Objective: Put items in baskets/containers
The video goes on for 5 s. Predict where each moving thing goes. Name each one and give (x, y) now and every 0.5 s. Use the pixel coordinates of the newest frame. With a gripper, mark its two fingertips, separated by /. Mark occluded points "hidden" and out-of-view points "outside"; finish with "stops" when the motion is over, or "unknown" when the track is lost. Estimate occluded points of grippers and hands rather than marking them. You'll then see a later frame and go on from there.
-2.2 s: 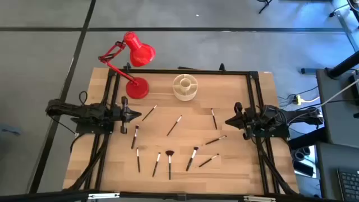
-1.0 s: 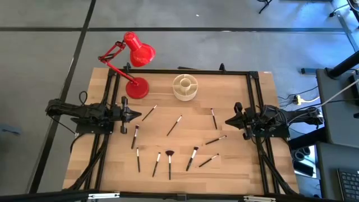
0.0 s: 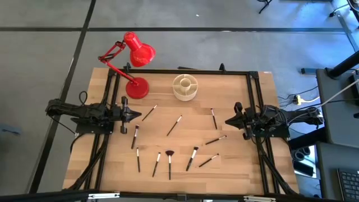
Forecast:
thin black makeup brush: (214, 118) (214, 118) (214, 118) (214, 118) (214, 118) (214, 118) (215, 118) (207, 100) (194, 75) (188, 76) (186, 80)
robot's left gripper: (142, 114)/(142, 114) (142, 114)/(142, 114) (142, 114)/(142, 114) (141, 110)/(141, 110) (141, 106)/(141, 107) (143, 112)/(143, 113) (142, 109)/(142, 109) (140, 104)/(140, 104) (142, 98)/(142, 98) (146, 97)/(146, 97) (150, 99)/(150, 99)
robot's right gripper: (225, 123)/(224, 122) (226, 118)/(226, 117) (224, 105)/(225, 105) (220, 103)/(221, 103) (214, 102)/(215, 101) (209, 110)/(212, 107) (210, 110)/(211, 110) (204, 91)/(204, 91) (197, 60)/(197, 60) (187, 66)/(188, 66) (187, 74)/(190, 70)

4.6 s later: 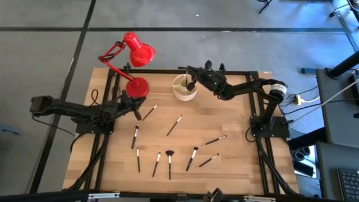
thin black makeup brush: (149, 113) (149, 113) (149, 113) (149, 113) (149, 112) (162, 92) hidden hidden (187, 81) stops
robot's left gripper: (146, 98)/(146, 98) (151, 99)/(151, 100) (161, 99)/(162, 101) (157, 104)/(159, 105) (157, 105)/(157, 105) (170, 84)/(170, 84) (189, 65)/(189, 65) (190, 68)/(190, 69) (188, 70)/(190, 72) (183, 103)/(184, 105) (182, 114)/(183, 116)
robot's right gripper: (187, 68)/(188, 66) (189, 76)/(192, 72) (201, 90)/(204, 87) (203, 91)/(206, 88) (203, 91)/(205, 88) (203, 91)/(205, 88) (203, 91)/(205, 88) (203, 91)/(205, 88) (203, 90)/(205, 87) (205, 88)/(207, 85) (211, 92)/(213, 89)

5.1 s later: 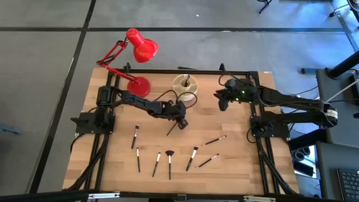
thin black makeup brush: (174, 126) (172, 125) (180, 102) (190, 73) (188, 76) (187, 79) stops
robot's left gripper: (183, 115)/(184, 117) (179, 118)/(179, 118) (192, 91)/(192, 91) (196, 60)/(196, 60) (191, 61)/(191, 62) (192, 66)/(194, 68) (167, 106)/(168, 108) (145, 111)/(147, 113) (131, 118)/(135, 120) (136, 122)/(140, 126) (136, 124)/(140, 127)
robot's right gripper: (214, 95)/(216, 92) (219, 99)/(221, 96) stops

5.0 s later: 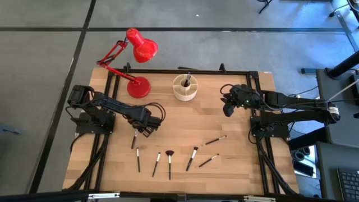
thick black makeup brush: (135, 137) (134, 138) (134, 137) (135, 136) hidden (178, 84) (177, 86) (177, 88) stops
robot's left gripper: (136, 124)/(140, 127) (134, 125)/(138, 129) (133, 128)/(136, 130) (149, 119)/(149, 119) (179, 88)/(180, 88) (183, 72)/(183, 72) (182, 74)/(182, 74) (184, 81)/(186, 83) (165, 127)/(166, 130) (172, 141)/(172, 144) (200, 130)/(200, 135)

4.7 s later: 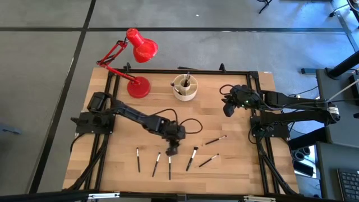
robot's left gripper: (181, 140)/(181, 145) (202, 123)/(203, 128) (200, 109)/(201, 113) (197, 105)/(199, 110) (196, 110)/(199, 112) (196, 110)/(199, 112) (199, 125)/(201, 128) (192, 129)/(195, 132) (192, 133)/(195, 136) (192, 133)/(195, 135) (195, 141)/(198, 143)
robot's right gripper: (222, 99)/(224, 97) (218, 102)/(221, 100) (211, 104)/(214, 102) (207, 111)/(210, 108) (209, 116)/(211, 113) (208, 120)/(211, 118) (208, 127)/(211, 124) (205, 118)/(207, 116) (198, 109)/(200, 106) (211, 104)/(213, 101) (216, 94)/(219, 91)

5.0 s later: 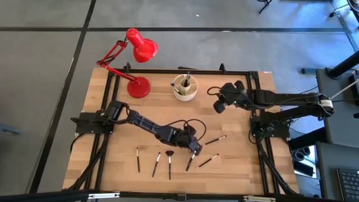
thick black makeup brush: (192, 159) hidden hidden hidden hidden hidden hidden hidden hidden (178, 88) (178, 88)
robot's left gripper: (195, 141)/(198, 143) (195, 146)/(198, 149) (195, 148)/(195, 148) (192, 118)/(192, 118) (191, 80)/(191, 81) (184, 66)/(185, 66) (175, 74)/(175, 74) (175, 75)/(176, 75) (178, 102)/(181, 105) (170, 143)/(173, 145) (165, 152)/(171, 155)
robot's right gripper: (216, 94)/(219, 91) (211, 94)/(214, 91) (211, 94)/(214, 91) (213, 99)/(215, 96) (217, 105)/(220, 102) (219, 112)/(222, 109) stops

